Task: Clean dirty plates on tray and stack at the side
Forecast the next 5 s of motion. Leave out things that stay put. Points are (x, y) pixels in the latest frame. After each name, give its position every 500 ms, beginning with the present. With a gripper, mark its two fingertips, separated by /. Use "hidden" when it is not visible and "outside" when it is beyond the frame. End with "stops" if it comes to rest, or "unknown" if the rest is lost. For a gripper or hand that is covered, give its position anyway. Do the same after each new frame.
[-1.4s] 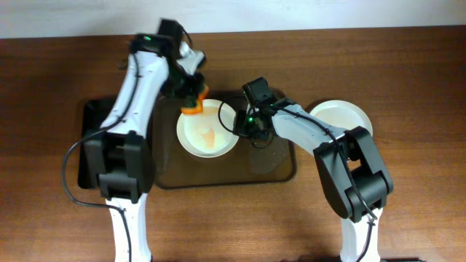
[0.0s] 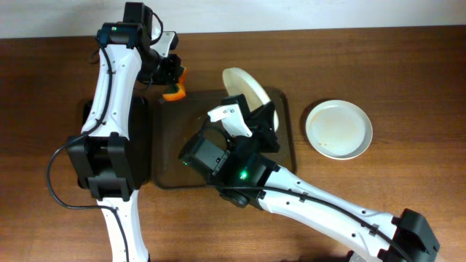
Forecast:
white plate: (250, 100) (253, 125) (335, 120) (337, 127) stops
orange and green sponge: (175, 84) (169, 88) (141, 102) (120, 114) (111, 135) (114, 138) stops
robot's left gripper: (176, 79)/(176, 79) (174, 80)/(174, 80) (131, 96)/(131, 96) (117, 101)/(117, 101) (105, 128)/(109, 127) (84, 91)/(124, 85) (79, 72)/(123, 65) stops
robot's right gripper: (272, 105)/(272, 105) (278, 115)/(278, 115) (363, 139)/(363, 139) (353, 138)/(374, 151) (352, 118)/(376, 132) (360, 93)/(388, 108) (408, 79)/(456, 95) (387, 83)/(438, 91) (335, 134)/(375, 131) (324, 160)/(360, 158) (324, 160)/(360, 158)

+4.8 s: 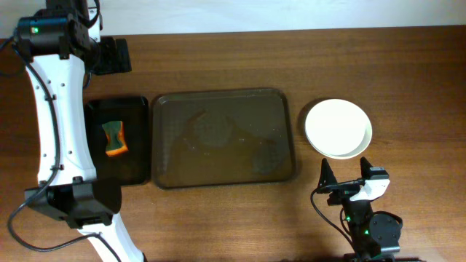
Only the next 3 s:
robot's left gripper: (79, 72)/(123, 65) (80, 70)/(124, 64) (74, 100)/(122, 94) (96, 165)/(139, 159) (105, 172)/(146, 167) stops

